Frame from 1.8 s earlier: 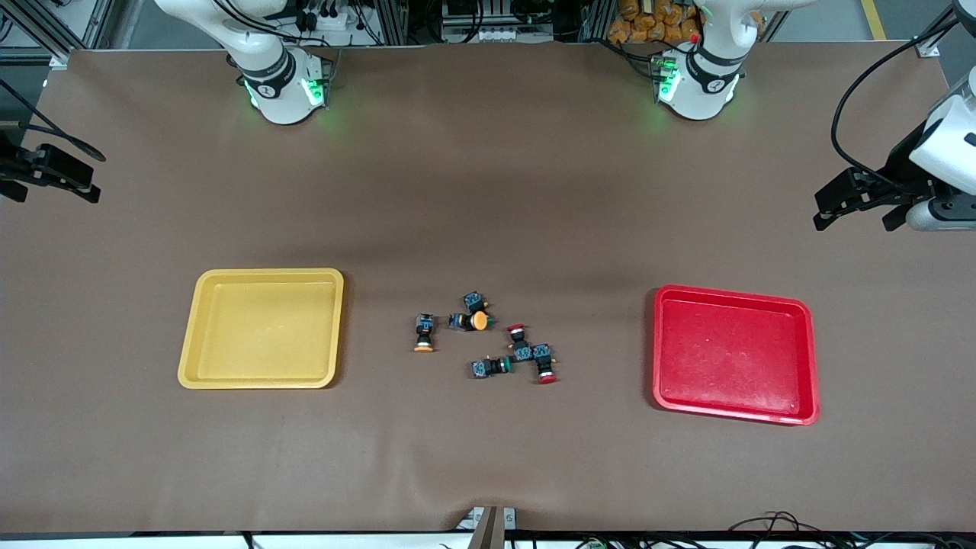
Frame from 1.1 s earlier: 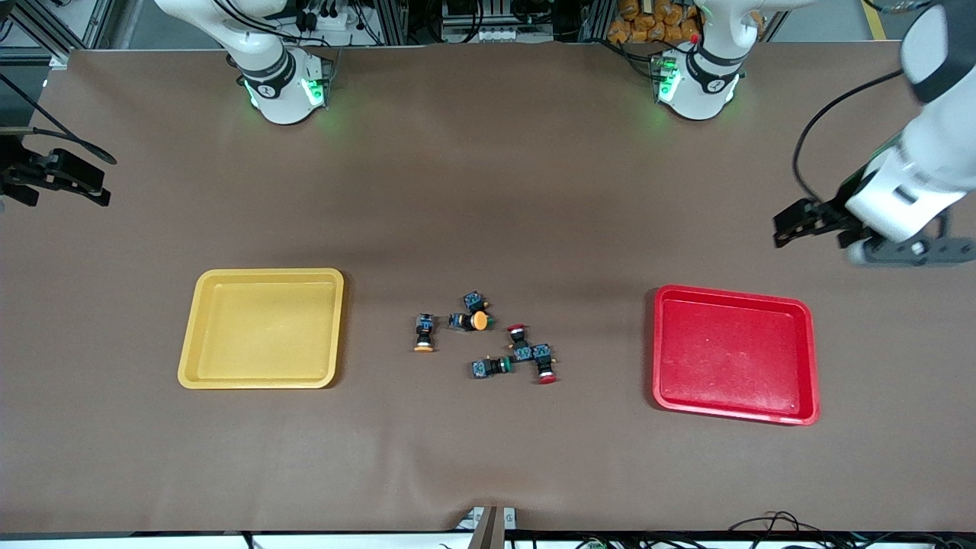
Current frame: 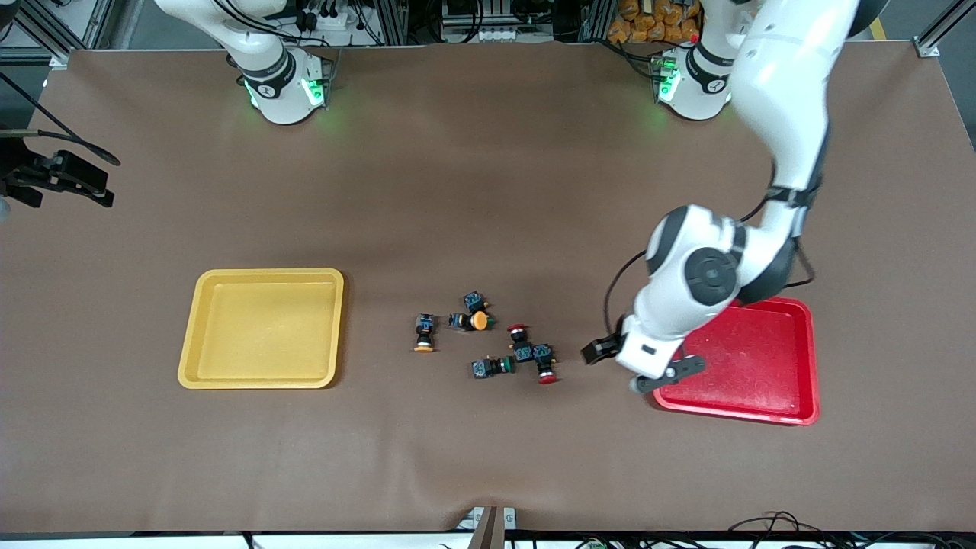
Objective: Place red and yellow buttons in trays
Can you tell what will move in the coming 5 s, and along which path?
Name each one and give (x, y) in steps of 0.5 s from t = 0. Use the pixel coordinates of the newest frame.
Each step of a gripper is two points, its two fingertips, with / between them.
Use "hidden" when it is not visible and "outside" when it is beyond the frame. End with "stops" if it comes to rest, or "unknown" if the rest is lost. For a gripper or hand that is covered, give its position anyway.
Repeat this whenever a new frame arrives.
red push button: (544, 363) (544, 363) (544, 363) (544, 363) hidden hidden hidden (776, 368) hidden hidden (778, 371)
yellow push button: (424, 332) (424, 332) (424, 332) (424, 332) (424, 332) (424, 332) (424, 332) (424, 332) (424, 332) (423, 334) (395, 341)
robot's left gripper: (592, 360)/(633, 345) (543, 380)/(580, 367) (530, 377)/(568, 367) (541, 379)/(559, 374) (579, 386)/(593, 381) (655, 396)/(670, 392) (754, 391)/(770, 391) (770, 382)/(787, 383) (734, 389)/(777, 389) (649, 388)/(689, 377) (569, 364)/(608, 350)
robot's right gripper: (43, 202)/(110, 201) (64, 217)/(127, 216) (83, 233)/(143, 232) (156, 251)/(207, 247) (260, 274)/(309, 277) (327, 284)/(373, 287) (393, 303)/(435, 306) (407, 321)/(446, 324) (409, 323)/(446, 325) (416, 325)/(437, 326) (410, 324)/(425, 325)

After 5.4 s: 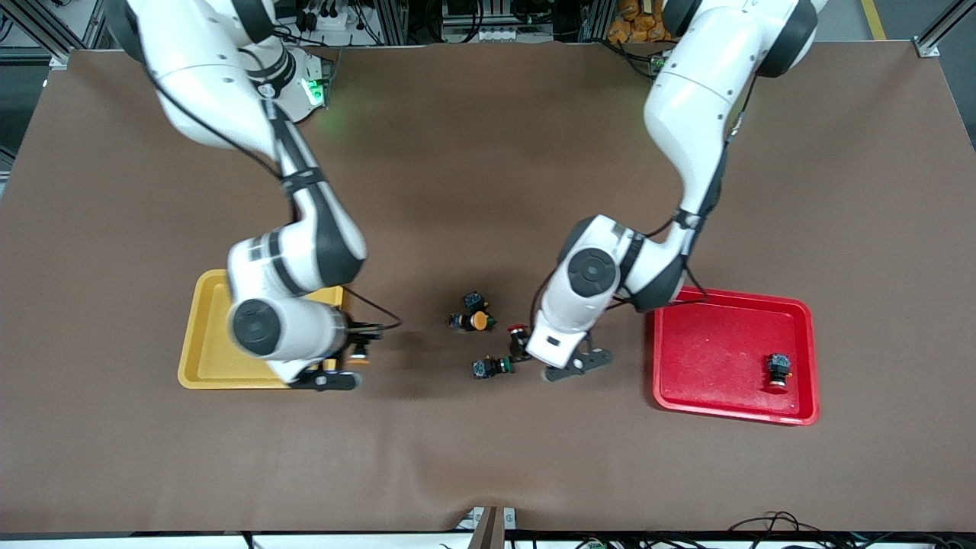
red push button: (520, 343) hidden hidden hidden hidden hidden (682, 366) (706, 364) stops
yellow push button: (358, 348) (298, 347) (264, 338) (236, 327) (234, 324) (234, 321) (235, 319) hidden (235, 319) stops
robot's left gripper: (524, 356)/(563, 344) (499, 344)/(538, 335) (503, 341)/(530, 336) (529, 351)/(543, 348) (571, 367)/(586, 362) (642, 375)/(657, 371) (684, 371)/(700, 370) (707, 367)/(723, 367) (705, 365)/(720, 366) (694, 365)/(732, 367) (693, 369)/(737, 370)
robot's right gripper: (357, 333)/(372, 333) (288, 334)/(302, 334) (238, 334)/(252, 333) (216, 334)/(240, 331) (209, 336)/(245, 331) (220, 334)/(255, 330) (261, 320)/(295, 329) (340, 309)/(371, 334) (402, 318)/(422, 353) (427, 318)/(442, 354) (444, 309)/(457, 346)

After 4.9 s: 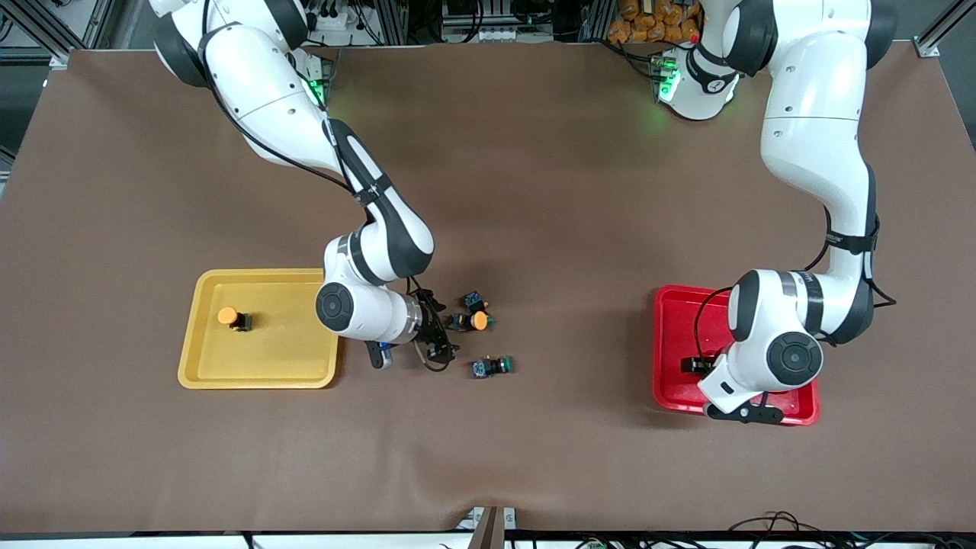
yellow push button: (468, 320) (468, 320) (466, 319) (448, 320) (376, 319) (300, 322) (291, 325) stops
robot's left gripper: (691, 368)/(735, 370) (701, 373)/(746, 374) (753, 364)/(803, 363) (805, 313)/(861, 310) (837, 224)/(897, 222) (854, 174)/(917, 173) (858, 162)/(921, 162) (857, 163)/(920, 162) (854, 162)/(918, 162) (859, 167)/(924, 167) (863, 171)/(930, 171)
robot's right gripper: (441, 310)/(454, 348) (449, 305)/(463, 341) (461, 314)/(469, 333) (450, 320)/(456, 333) (374, 320)/(384, 331) (300, 323)/(312, 330) (269, 319)/(297, 331) (256, 339)/(294, 352) (199, 341)/(246, 351) (129, 288)/(185, 297) (64, 202)/(126, 210)

